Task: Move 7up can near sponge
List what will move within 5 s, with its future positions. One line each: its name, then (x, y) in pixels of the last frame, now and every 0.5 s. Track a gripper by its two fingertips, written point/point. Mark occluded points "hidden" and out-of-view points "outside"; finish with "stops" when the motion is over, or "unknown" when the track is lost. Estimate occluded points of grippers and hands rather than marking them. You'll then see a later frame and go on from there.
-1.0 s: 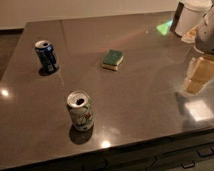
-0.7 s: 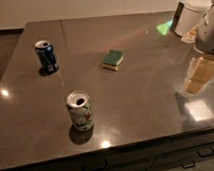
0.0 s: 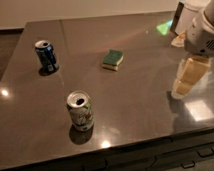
robot gripper: (176, 96)/(173, 44) (160, 106)/(156, 54) (147, 117)/(142, 64) (137, 122)/(133, 70) (127, 123)/(126, 72) (120, 124)/(120, 74) (111, 125)/(113, 74) (105, 128)/(107, 75) (100, 130)/(102, 76) (92, 133)/(95, 78) (84, 137)/(87, 80)

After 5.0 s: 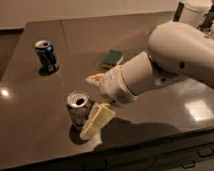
white and green 7up can: (80, 111) (80, 111) (81, 109) (83, 102) (90, 90) (99, 78) (106, 71) (108, 67) (110, 64) (112, 65) (115, 66)
robot gripper: (84, 137)/(87, 80) (75, 135)/(78, 85) (71, 127)/(75, 87) (71, 113)/(76, 84) (79, 98)/(86, 72) (88, 84)/(96, 61) (95, 74)/(105, 54) (97, 69)/(108, 51) (100, 65)/(111, 49) (102, 68)/(115, 48) (104, 78)/(119, 46)

